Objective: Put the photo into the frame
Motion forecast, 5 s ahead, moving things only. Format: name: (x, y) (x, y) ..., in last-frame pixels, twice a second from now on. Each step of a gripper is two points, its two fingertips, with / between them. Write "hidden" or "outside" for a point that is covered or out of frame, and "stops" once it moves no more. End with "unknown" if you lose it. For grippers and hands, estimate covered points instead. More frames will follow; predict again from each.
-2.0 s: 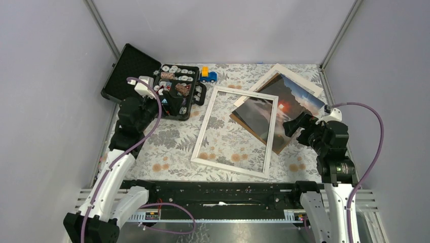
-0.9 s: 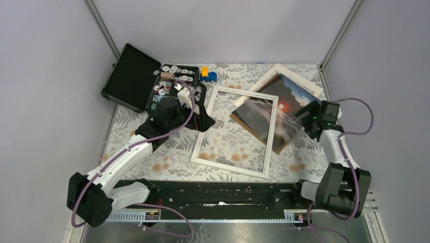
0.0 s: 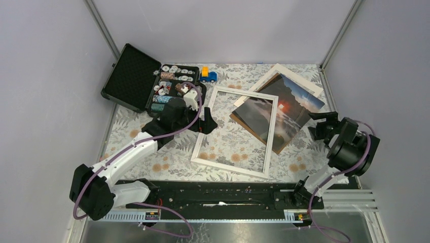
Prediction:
white picture frame: (238, 130) (238, 129) (238, 129) (238, 128) (238, 127) (233, 125) stops
robot's left gripper: (201, 120)/(217, 125) (200, 121)/(216, 126) (196, 135)/(209, 136) (201, 133)/(205, 134) (199, 126)/(204, 127) (191, 122)/(195, 124) (190, 122)/(195, 123) (189, 121)/(194, 122) (191, 120)/(196, 122) stops
robot's right gripper: (310, 114)/(310, 127) (309, 113)/(308, 123) (309, 112)/(306, 123) (308, 114)/(307, 125) (308, 114)/(308, 126) (308, 114)/(309, 126) (308, 114)/(309, 126) (310, 115)/(313, 128) (296, 112)/(306, 123) (264, 120)/(277, 128) (262, 136)/(276, 144)

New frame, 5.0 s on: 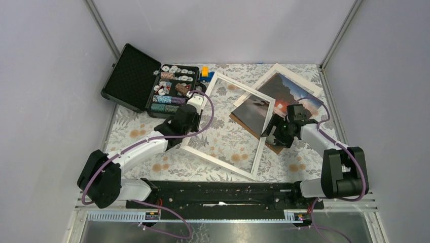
robot's right gripper: (262, 136)/(275, 144) (297, 110)/(308, 124) (315, 107)/(322, 122) (313, 107)/(317, 120) (313, 104)/(318, 119) (312, 100)/(317, 115) (310, 98)/(312, 112) (307, 95)/(308, 109) (305, 99)/(306, 113) (303, 100)/(306, 114) (314, 89)/(321, 102)

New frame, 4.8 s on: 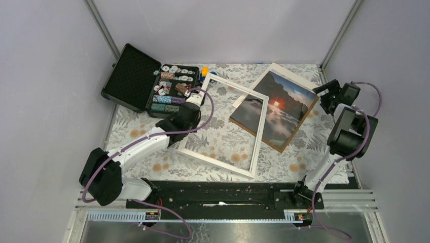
white picture frame: (227, 124) (227, 124) (228, 124) (228, 124) (228, 124) (228, 124) (228, 124) (228, 124) (228, 124) (232, 125) (237, 126)
clear plastic sheet: (275, 110) (275, 110) (275, 110) (274, 109) (273, 109) (273, 109) (274, 109) (273, 109) (271, 109) (265, 108) (257, 107)
robot's left gripper: (188, 121)/(193, 122) (188, 123)/(193, 124) (188, 122)/(193, 124) (188, 122)/(193, 124) (188, 123)/(193, 124) (188, 123)/(193, 124) (188, 123)/(193, 124) (188, 122)/(193, 124) (189, 123)/(193, 124) (191, 126)/(196, 127) (203, 133)/(208, 133)
robot's right gripper: (314, 90)/(321, 103) (314, 86)/(323, 97) (311, 82)/(319, 93) (309, 82)/(316, 92) (306, 83)/(310, 94) (307, 82)/(314, 93) (308, 80)/(315, 91) (300, 87)/(303, 96) (292, 89)/(293, 93) (311, 75)/(311, 75) (285, 52)/(285, 52)

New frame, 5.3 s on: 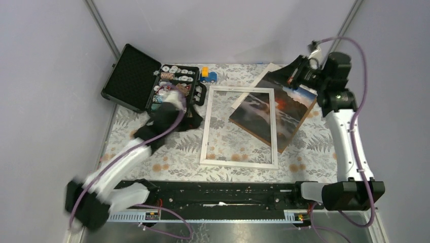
clear plastic sheet: (253, 106) (233, 105) (233, 104) (233, 109) (238, 118) (241, 124) stops
robot's left gripper: (185, 122)/(203, 119) (194, 111)/(200, 111) (213, 116)/(209, 121) (206, 113)/(206, 113) (217, 121)/(217, 121) (221, 124)/(221, 124) (222, 124)/(222, 124) (223, 121)/(223, 121) stops
robot's right gripper: (268, 74)/(268, 74) (256, 79)/(256, 79) (259, 72)/(259, 72) (258, 77)/(258, 79) (251, 103)/(257, 111) (260, 103)/(267, 111) (260, 105)/(267, 112) (261, 103)/(267, 110) (261, 100)/(267, 107) (261, 102)/(267, 108) (261, 101)/(271, 110)

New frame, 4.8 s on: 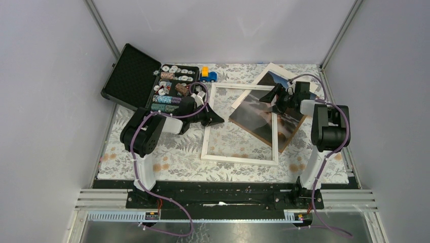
robot's left gripper: (224, 120)/(224, 120) (223, 123)/(224, 123) (229, 123)/(229, 123) (230, 124)/(230, 124) (226, 124)/(228, 122) (231, 122)/(231, 122) (230, 125)/(231, 124) (235, 119)/(235, 119) (235, 118)/(235, 118) (237, 118)/(237, 118) (237, 115)/(237, 115)
robot's right gripper: (260, 100)/(268, 109) (269, 104)/(282, 114) (270, 109)/(283, 118) (275, 114)/(281, 120) (277, 118)/(282, 123) stops

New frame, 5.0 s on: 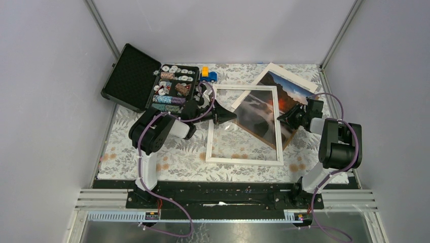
robot's left gripper: (237, 115)/(237, 115) (237, 115)/(237, 115) (236, 115)/(236, 115) (233, 119)/(233, 119) (231, 120)/(231, 120) (231, 121)/(231, 121) (229, 123)/(229, 123) (230, 126)/(230, 125) (228, 127)/(230, 125) (225, 127)/(231, 124) (220, 124)/(232, 119)

